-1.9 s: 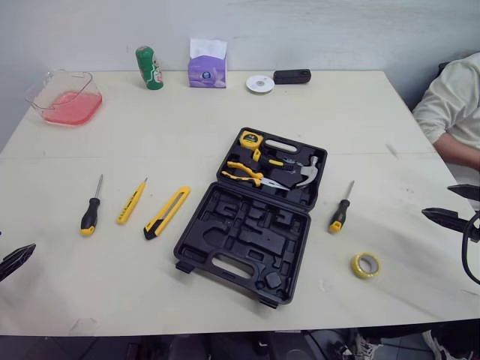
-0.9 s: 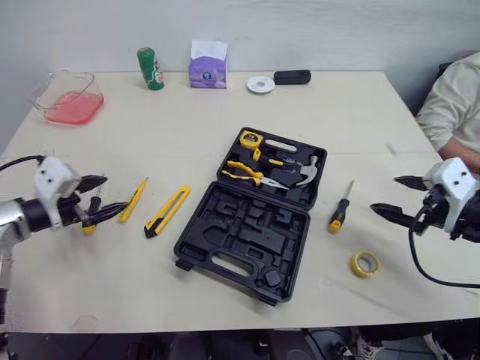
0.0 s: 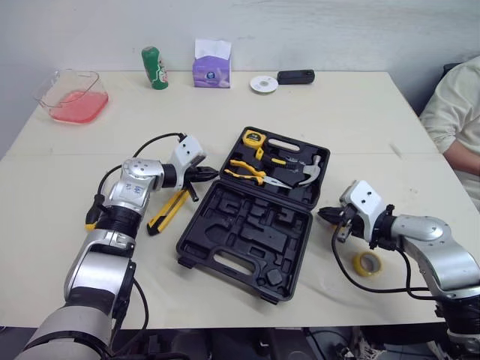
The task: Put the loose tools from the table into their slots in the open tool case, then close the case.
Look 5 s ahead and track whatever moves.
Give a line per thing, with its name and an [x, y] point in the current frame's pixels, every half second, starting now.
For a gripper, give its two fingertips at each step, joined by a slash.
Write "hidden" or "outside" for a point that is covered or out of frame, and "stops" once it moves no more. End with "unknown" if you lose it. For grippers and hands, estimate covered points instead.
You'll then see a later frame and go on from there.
black plastic tool case: [257, 214] [259, 218] [265, 232] [259, 232] [261, 232] [263, 232] [263, 232] [263, 232] [267, 233] stops
black and yellow screwdriver: [97, 205] [94, 206] [94, 206] [89, 210] [91, 209] [93, 207] [94, 206] [95, 205] [103, 187] [244, 194] [253, 221]
left gripper: [218, 172]/[219, 174] [215, 187]/[215, 191] [210, 210]/[209, 214] [203, 211]/[203, 214] [76, 227]/[87, 235] [13, 233]/[32, 243] [46, 224]/[70, 231] [79, 215]/[107, 218] [99, 195]/[107, 200] [229, 193]/[229, 200] [239, 217]/[237, 224]
right gripper: [319, 210]/[317, 213] [311, 210]/[311, 214] [310, 209]/[311, 211] [308, 205]/[308, 209] [401, 202]/[384, 217] [424, 193]/[402, 220] [344, 175]/[334, 214] [265, 158]/[265, 208] [260, 150]/[259, 197] [318, 197]/[313, 237] [326, 218]/[317, 255]

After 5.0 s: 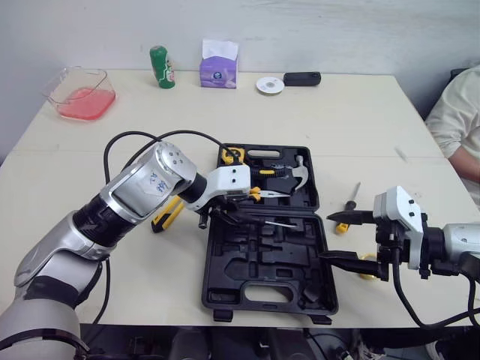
black and yellow screwdriver: [253, 221] [252, 222] [251, 223] [250, 222] [249, 222] [250, 224] [250, 225] [247, 227] [246, 227] stops
yellow voltage tester pen: hidden hidden hidden hidden [141, 198] [142, 199] [142, 201] [139, 203] [136, 204] [134, 204] [132, 205]
yellow utility knife: [173, 208] [173, 208] [173, 208] [174, 208] [175, 208] [176, 209] [176, 211] [172, 213] [170, 214] [169, 215] [167, 215]
left gripper: [239, 217]/[237, 224] [238, 218]/[236, 225] [237, 219]/[235, 226] [245, 215]/[244, 220] [255, 216]/[254, 220] [257, 221]/[256, 224] [249, 215]/[249, 221] [225, 198]/[227, 211] [137, 206]/[149, 223] [71, 207]/[94, 226] [114, 187]/[132, 213]
right gripper: [326, 218]/[317, 255] [327, 216]/[317, 253] [327, 214]/[317, 251] [327, 210]/[316, 246] [329, 206]/[317, 241] [329, 207]/[317, 242] [334, 208]/[321, 242] [344, 209]/[330, 241] [406, 217]/[384, 241] [450, 213]/[419, 230] [421, 205]/[394, 218]

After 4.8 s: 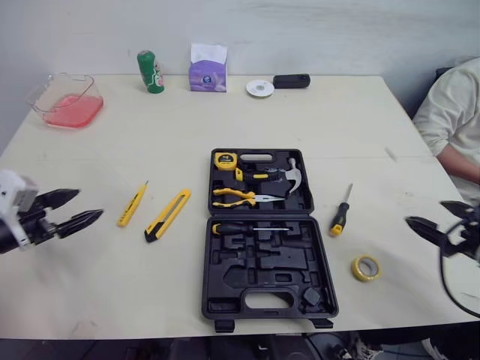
black and yellow screwdriver: [341, 214] [340, 212] [339, 210] [322, 186] [295, 221] [283, 241] [279, 239] [277, 238] [277, 238] [280, 239] [282, 240]
left gripper: [80, 191]/[103, 211] [164, 182]/[175, 216] [248, 174]/[247, 220] [238, 195]/[236, 240] [216, 214]/[212, 257] [213, 220]/[209, 262] [217, 219]/[214, 261] [223, 216]/[219, 259] [227, 213]/[224, 257] [225, 211]/[223, 253] [153, 213]/[163, 243]
right gripper: [439, 202]/[405, 218] [392, 209]/[378, 217] [345, 216]/[351, 216] [327, 192]/[322, 199] [301, 219]/[298, 231] [288, 236]/[288, 251] [282, 220]/[282, 252] [269, 221]/[269, 243] [264, 233]/[264, 240] [269, 235]/[269, 241] [346, 231]/[335, 244]

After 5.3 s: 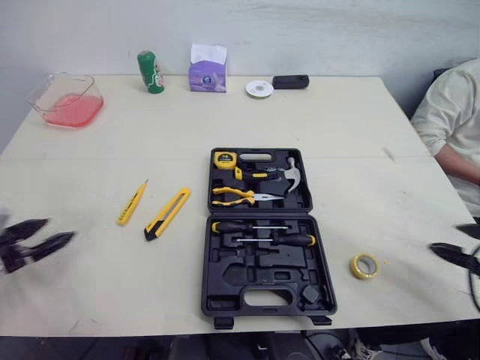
yellow voltage tester pen: [132, 203] [125, 209] [126, 207] [136, 205] [173, 204] [225, 225] [247, 244] [244, 249] stops
left gripper: [49, 220]/[76, 233] [67, 212]/[91, 228] [104, 212]/[130, 222] [124, 202]/[145, 214] [161, 202]/[169, 215] [212, 222]/[212, 234] [237, 238]/[235, 249] [239, 240]/[235, 256] [243, 245]/[240, 255] [236, 244]/[236, 252] [222, 236]/[224, 250]
right gripper: [455, 227]/[427, 246] [445, 200]/[419, 224] [318, 176]/[307, 214] [267, 177]/[267, 223] [277, 188]/[274, 236] [296, 206]/[292, 252] [308, 217]/[305, 261] [307, 218]/[303, 263] [305, 219]/[301, 264] [315, 218]/[309, 261] [332, 216]/[323, 256]

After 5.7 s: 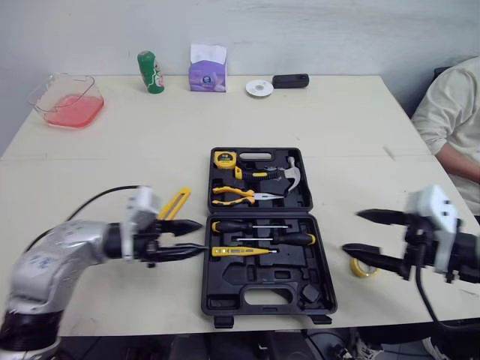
yellow utility knife: [167, 214] [167, 214] [163, 216] [166, 214] [160, 213] [179, 224] [215, 245] [252, 265] [267, 273] stops
left gripper: [203, 226]/[207, 248] [70, 222]/[94, 235] [71, 211]/[96, 227] [136, 209]/[157, 228] [151, 210]/[164, 224] [173, 223]/[179, 234] [207, 244]/[210, 254] [241, 264]/[241, 274] [258, 273]/[256, 282] [263, 276]/[261, 281] [263, 276]/[261, 281]
right gripper: [355, 214]/[341, 247] [464, 235]/[435, 255] [459, 218]/[431, 241] [338, 210]/[324, 246] [299, 201]/[287, 242] [301, 207]/[290, 250] [316, 224]/[308, 268] [331, 241]/[326, 285] [335, 248]/[331, 291] [332, 247]/[327, 291] [331, 246]/[325, 289]

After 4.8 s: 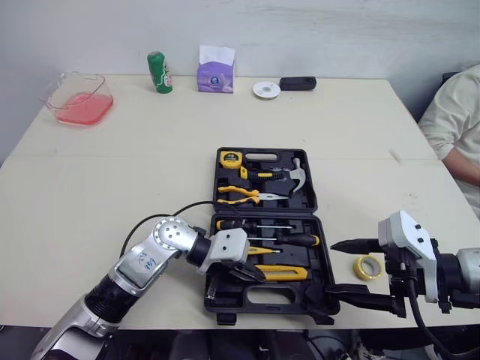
yellow tape roll: [367, 267] [366, 268] [367, 268] [368, 271] [368, 269] [367, 266] [367, 266] [316, 270] [307, 278] [311, 285] [314, 291]
left gripper: [265, 277]/[263, 281] [259, 276]/[257, 282] [161, 205]/[169, 232] [134, 202]/[144, 232] [196, 206]/[198, 247] [265, 212]/[258, 263] [268, 215]/[259, 268] [261, 234]/[251, 291] [259, 240]/[249, 297] stops
right gripper: [330, 247]/[325, 290] [332, 246]/[325, 288] [431, 229]/[409, 256] [446, 227]/[425, 256] [409, 245]/[399, 273] [368, 264]/[368, 289] [364, 267]/[364, 281] [317, 274]/[316, 286] [304, 274]/[305, 294] [302, 271]/[306, 300] [301, 269]/[306, 306]

